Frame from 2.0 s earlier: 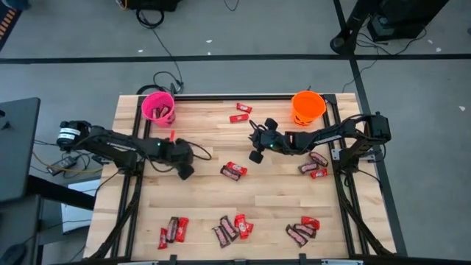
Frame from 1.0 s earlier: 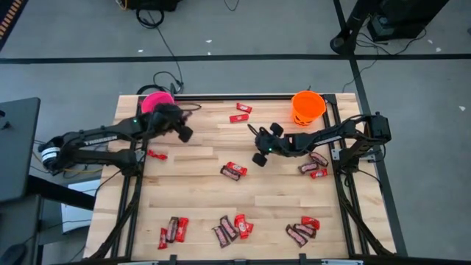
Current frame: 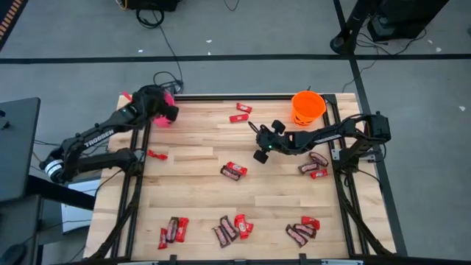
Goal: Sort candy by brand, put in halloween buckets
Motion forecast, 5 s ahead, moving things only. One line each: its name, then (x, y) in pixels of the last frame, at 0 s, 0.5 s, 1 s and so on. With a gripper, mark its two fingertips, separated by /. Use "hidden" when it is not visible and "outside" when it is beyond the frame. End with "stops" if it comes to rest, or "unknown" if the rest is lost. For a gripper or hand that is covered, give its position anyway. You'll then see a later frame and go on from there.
brown Hershey's bar: (230, 173) (230, 173) (230, 173) (230, 173) (230, 173) (231, 173) (234, 172) (233, 164) (223, 143) hidden hidden
red KitKat bar: (237, 169) (237, 169) (237, 169) (237, 169) (237, 169) (237, 168) (239, 166) (241, 160) stops
robot's left gripper: (160, 99)/(165, 101) (167, 98)/(176, 102) (201, 119)/(206, 128) (208, 147)/(211, 157) (217, 161)/(218, 171) (230, 170)/(229, 180) (234, 167)/(233, 177) (228, 156)/(229, 164) (220, 144)/(222, 148) (181, 102)/(185, 105) (159, 97)/(166, 99)
robot's right gripper: (258, 139)/(259, 137) (257, 142)/(258, 140) (253, 152)/(253, 149) (262, 159)/(263, 157) (253, 167)/(254, 164) (260, 167)/(261, 164) (267, 170)/(268, 167) (263, 169)/(263, 166) (258, 170)/(259, 167) stops

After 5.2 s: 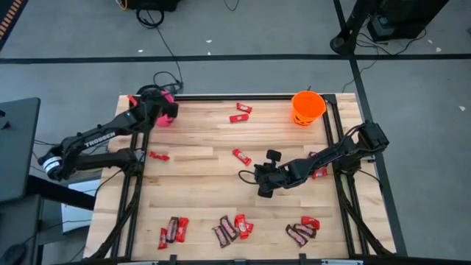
robot's left gripper: (154, 97)/(164, 99) (181, 97)/(190, 103) (195, 102)/(203, 111) (193, 99)/(202, 107) (194, 103)/(203, 112) (199, 112)/(207, 121) (221, 128)/(224, 136) (224, 135)/(226, 144) (226, 136)/(227, 144) (228, 144)/(228, 151) (232, 151)/(231, 159)
robot's right gripper: (258, 172)/(259, 169) (257, 167)/(258, 164) (236, 160)/(237, 157) (226, 53)/(228, 51) (228, 58)/(230, 56) (255, 127)/(255, 125) (289, 152)/(290, 150) (303, 168)/(305, 162) (308, 174)/(310, 166) (287, 168)/(288, 166) (251, 163)/(252, 161)

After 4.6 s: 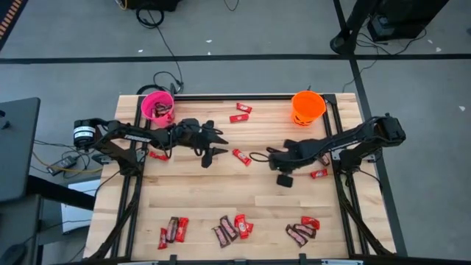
brown Hershey's bar: hidden hidden (239, 157) (237, 156) (235, 155) (235, 149) (222, 133) (202, 117) hidden hidden hidden
robot's left gripper: (228, 144)/(228, 151) (234, 151)/(233, 161) (239, 146)/(239, 162) (241, 150)/(241, 160) (241, 153)/(241, 159) (241, 149)/(241, 155) (226, 129)/(228, 135) (186, 108)/(191, 112) (168, 101)/(173, 103) (158, 101)/(169, 104) (187, 100)/(196, 107)
robot's right gripper: (279, 167)/(280, 166) (247, 163)/(247, 161) (237, 158)/(237, 157) (236, 156)/(236, 155) (235, 154)/(235, 152) (244, 145)/(247, 139) (266, 151)/(268, 146) (274, 180)/(275, 174) (285, 187)/(287, 181) (290, 185)/(292, 179) (299, 161)/(303, 156)

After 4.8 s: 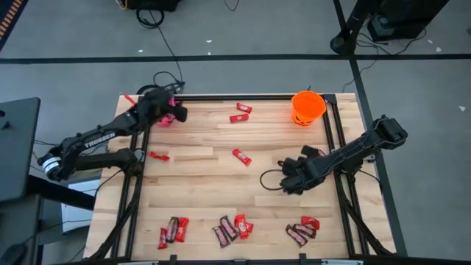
brown Hershey's bar: (322, 158) (322, 158) (322, 158) hidden (322, 158) (322, 157) (307, 158) hidden (242, 161) (239, 159) (237, 158)
robot's left gripper: (173, 97)/(183, 102) (201, 110)/(207, 120) (215, 133)/(220, 144) (221, 139)/(225, 151) (222, 143)/(225, 155) (222, 142)/(226, 154) (224, 143)/(228, 155) (232, 150)/(234, 163) (237, 155)/(237, 167) (239, 155)/(239, 168) (241, 155)/(240, 169)
robot's right gripper: (297, 169)/(299, 164) (292, 143)/(295, 139) (305, 163)/(307, 157) (312, 164)/(314, 159) (314, 159)/(317, 154) (317, 155)/(320, 152) (300, 154)/(300, 154) (261, 162)/(261, 162) (242, 162)/(242, 162) (237, 158)/(237, 158) (235, 158)/(235, 157)

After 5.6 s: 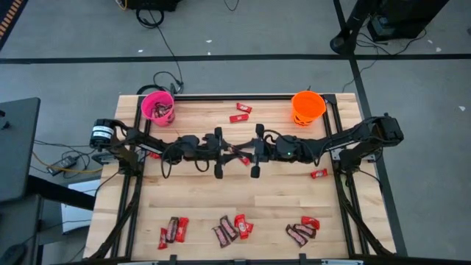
brown Hershey's bar: (233, 150) (227, 138) hidden hidden hidden hidden hidden (163, 111) stops
robot's left gripper: (242, 149)/(242, 154) (233, 138)/(234, 141) (187, 116)/(190, 119) (162, 101)/(166, 103) (159, 98)/(167, 100) (175, 100)/(183, 105) (193, 109)/(199, 116) (201, 132)/(206, 140) (218, 146)/(220, 156) (214, 156)/(217, 165) (216, 161)/(219, 169)
robot's right gripper: (234, 150)/(234, 145) (247, 135)/(250, 129) (254, 142)/(258, 136) (250, 151)/(253, 145) (251, 164)/(253, 158) (249, 157)/(251, 150) (250, 162)/(251, 156) (249, 168)/(249, 161) (247, 168)/(248, 162) (253, 165)/(255, 158) (248, 174)/(249, 167)

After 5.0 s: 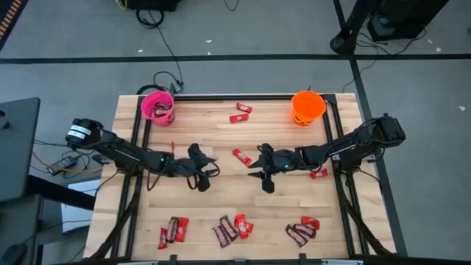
robot's left gripper: (216, 161)/(219, 169) (213, 162)/(216, 170) (197, 176)/(201, 182) (184, 183)/(189, 190) (180, 191)/(185, 197) (180, 189)/(185, 196) (180, 189)/(184, 197) (182, 188)/(185, 196) (188, 192)/(191, 200) (190, 193)/(194, 201) (195, 197)/(199, 207)

